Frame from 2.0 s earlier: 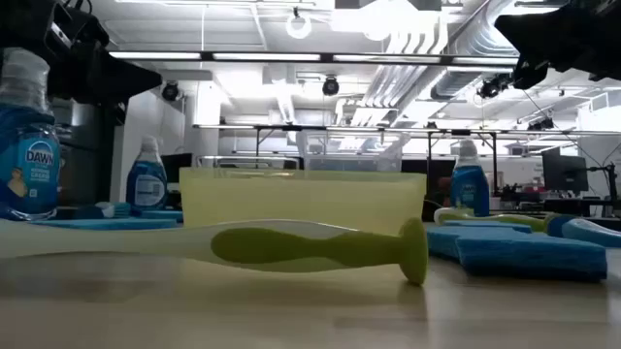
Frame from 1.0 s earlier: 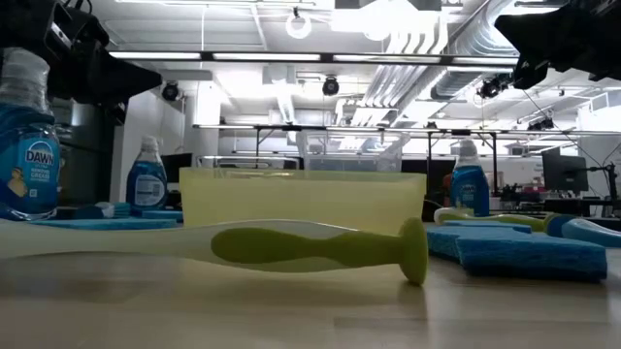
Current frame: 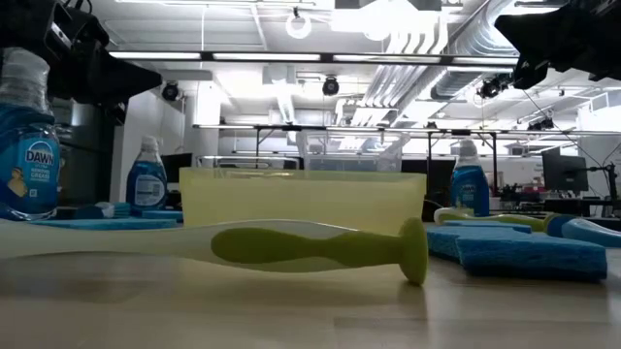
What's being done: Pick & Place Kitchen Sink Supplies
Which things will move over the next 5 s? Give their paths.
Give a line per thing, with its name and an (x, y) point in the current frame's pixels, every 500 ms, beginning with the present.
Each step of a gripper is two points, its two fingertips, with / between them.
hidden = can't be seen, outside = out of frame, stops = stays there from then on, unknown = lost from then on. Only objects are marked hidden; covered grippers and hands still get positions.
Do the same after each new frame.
blue dish soap bottle: (470, 183) (470, 183) (470, 183) (470, 183) (470, 183) (470, 183) (470, 183) (470, 183) (470, 183) (470, 183) (459, 165)
robot's right gripper: (495, 23)/(495, 23) (496, 21)/(495, 21) (493, 19)/(493, 19) (493, 69)/(493, 69) (490, 112)/(490, 112) (496, 154)/(497, 154) (490, 165)/(511, 163) (472, 177)/(493, 171) (455, 181)/(478, 179) (459, 179)/(471, 179) (450, 165)/(462, 166)

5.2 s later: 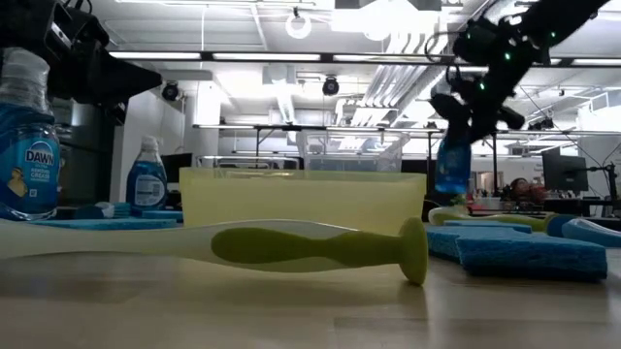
blue dish soap bottle: (455, 157) (407, 107) (360, 114) (342, 142) (340, 158) (338, 165) (335, 170) (332, 172) stops
robot's right gripper: (443, 144)/(455, 146) (400, 92)/(409, 95) (348, 100)/(357, 105) (337, 128)/(349, 132) (335, 144)/(348, 147) (326, 156)/(339, 158) (326, 168)/(339, 169) (320, 168)/(336, 171) (319, 162)/(336, 166) (323, 138)/(340, 141) (353, 114)/(368, 117)

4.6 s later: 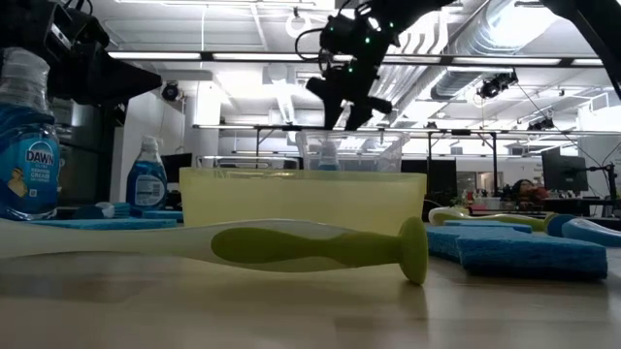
robot's right gripper: (327, 133)/(343, 136) (362, 110)/(377, 113) (441, 99)/(457, 106) (554, 111)/(569, 124) outside outside outside outside outside outside (565, 56)/(587, 64)

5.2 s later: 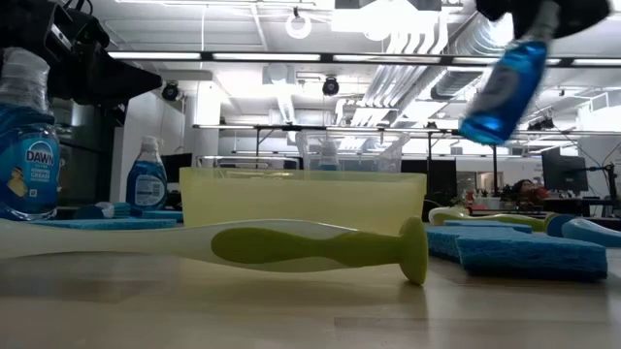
blue dish soap bottle: (508, 81) (410, 58) (366, 107) (360, 141) (367, 153) (363, 167) (364, 170) (364, 171) (361, 175) stops
robot's right gripper: (518, 41)/(532, 53) (426, 29)/(430, 40) (378, 83)/(381, 86) (368, 115)/(376, 117) (370, 131)/(380, 132) (363, 148)/(372, 149) (364, 150)/(375, 151) (365, 150)/(376, 151) (365, 150)/(380, 150) (366, 128)/(381, 130) (377, 96)/(393, 100)

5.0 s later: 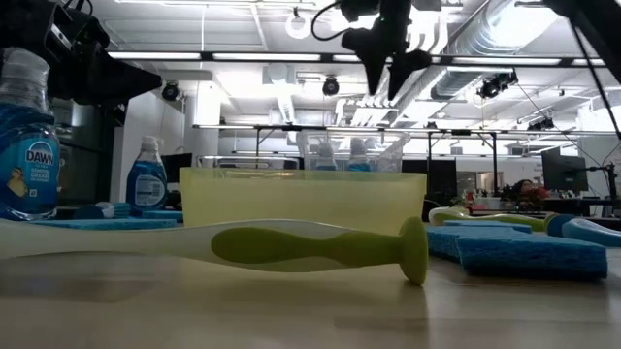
robot's right gripper: (377, 96)/(393, 100) (434, 92)/(454, 97) (530, 90)/(552, 96) outside outside outside outside outside outside outside outside

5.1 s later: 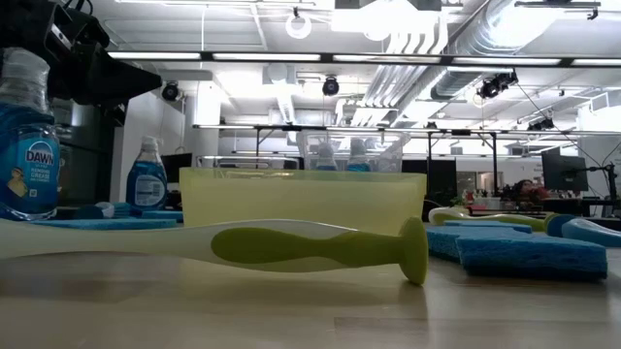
blue dish soap bottle: hidden hidden hidden hidden hidden (578, 109) (494, 76) (432, 92) (370, 107) (344, 128) (342, 151)
robot's right gripper: outside outside outside outside outside outside (496, 27)/(507, 47) (403, 28)/(414, 44) (356, 70)/(368, 80) (344, 112)/(356, 119) (342, 140)/(354, 145)

